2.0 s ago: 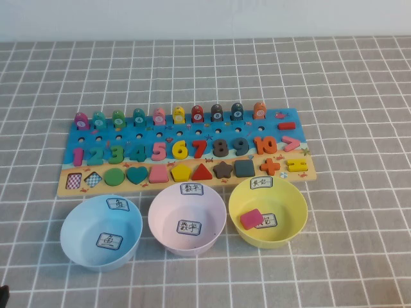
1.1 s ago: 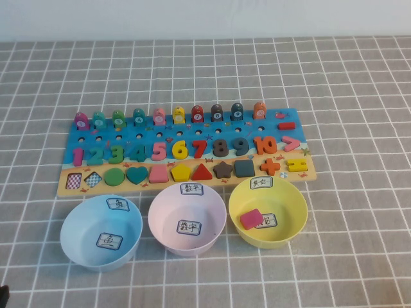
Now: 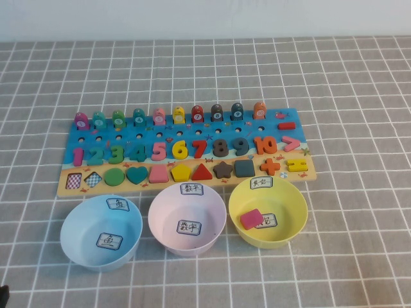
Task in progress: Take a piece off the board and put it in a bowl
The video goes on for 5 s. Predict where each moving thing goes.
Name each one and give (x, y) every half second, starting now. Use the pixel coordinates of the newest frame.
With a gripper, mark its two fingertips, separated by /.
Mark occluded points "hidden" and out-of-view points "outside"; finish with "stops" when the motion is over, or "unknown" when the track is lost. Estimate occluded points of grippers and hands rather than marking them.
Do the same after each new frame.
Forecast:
robot's right gripper: outside outside outside outside (390, 195)/(390, 195) (329, 176)/(329, 176) (306, 159)/(312, 158) (297, 165)/(318, 164) (290, 161)/(311, 161) (285, 160)/(306, 159) (287, 163)/(308, 163)

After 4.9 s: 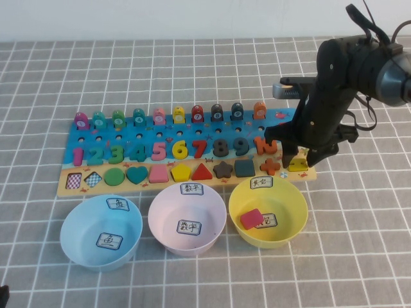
yellow equals sign piece: (297, 165) (297, 165) (297, 165) (297, 165) (297, 165) (297, 163) (303, 150) (303, 142) hidden hidden hidden
robot's right gripper: (286, 163)/(307, 163) (288, 163)/(309, 163) (288, 167)/(309, 166) (287, 164)/(307, 163) (287, 165)/(306, 163) (289, 164)/(305, 162) (294, 154)/(311, 151) (297, 140)/(316, 137) (281, 182)/(300, 178) (268, 209)/(286, 204) (269, 225)/(287, 219)

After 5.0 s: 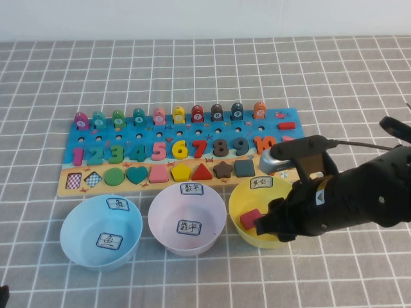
robot's right gripper: (269, 225)/(287, 219) (268, 229)/(285, 224) (265, 228)/(287, 222) (272, 215)/(277, 213) (311, 221)/(311, 221) (342, 217)/(342, 217) outside outside outside outside outside

